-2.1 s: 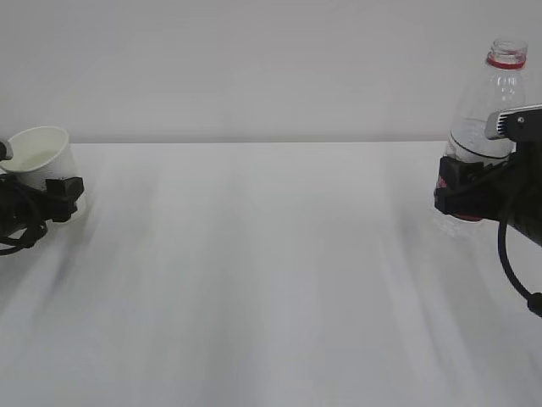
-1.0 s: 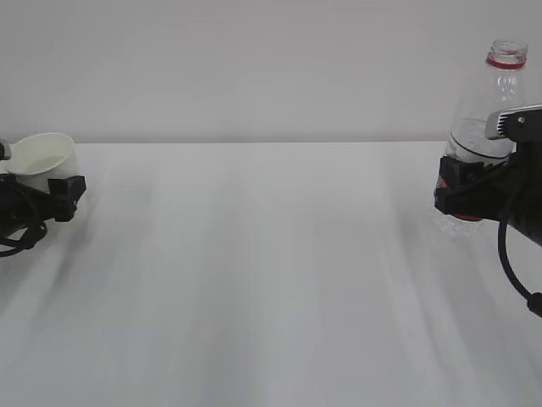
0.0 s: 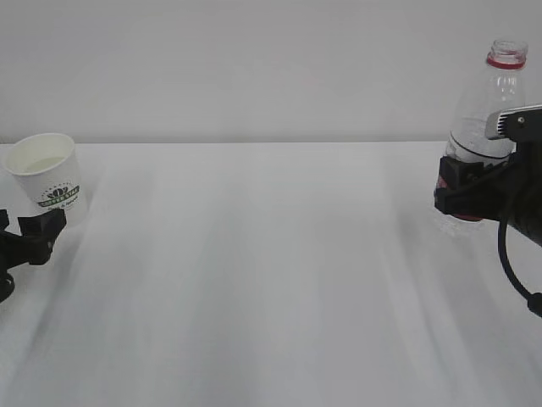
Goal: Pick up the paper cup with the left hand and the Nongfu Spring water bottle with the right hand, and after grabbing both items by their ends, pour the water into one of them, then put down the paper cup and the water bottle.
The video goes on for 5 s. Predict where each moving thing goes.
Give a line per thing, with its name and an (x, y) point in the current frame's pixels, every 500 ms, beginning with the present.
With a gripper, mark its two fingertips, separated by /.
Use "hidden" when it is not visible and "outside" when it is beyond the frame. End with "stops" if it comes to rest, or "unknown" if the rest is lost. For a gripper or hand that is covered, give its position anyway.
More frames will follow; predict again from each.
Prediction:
clear water bottle with red label: (481, 142) (470, 140) (460, 138) (445, 143) (429, 152) stops
robot's left gripper: (15, 217)/(63, 216) (19, 215)/(64, 218) (20, 210)/(63, 213) (20, 210)/(63, 213) (20, 210)/(63, 214) (20, 210)/(63, 214) (21, 211)/(63, 214) (21, 211)/(63, 214) (21, 211)/(63, 214) (7, 200)/(51, 204) outside/(18, 153)
robot's right gripper: (445, 167)/(482, 161) (441, 176)/(478, 170) (432, 163)/(468, 159) (415, 162)/(447, 158) (404, 171)/(436, 167) (395, 178)/(442, 172) (392, 170)/(440, 164) (397, 155)/(445, 151) (405, 148)/(455, 144) (410, 140)/(462, 134) (420, 130)/(474, 123)

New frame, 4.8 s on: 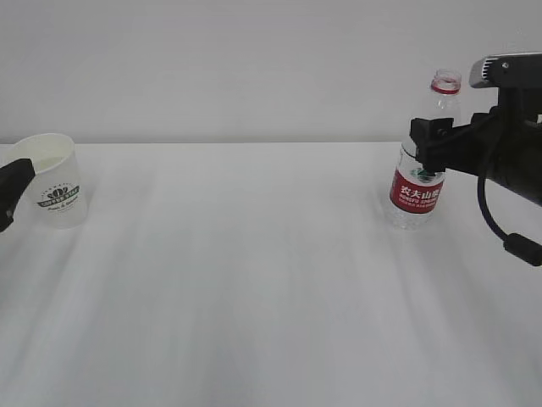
robot's left gripper: outside/(31, 166) outside outside outside outside outside outside stops
robot's right gripper: (416, 132)/(469, 125) (432, 128)/(487, 121) (460, 131)/(519, 125) (485, 128)/outside (510, 137)/outside outside outside outside outside outside outside

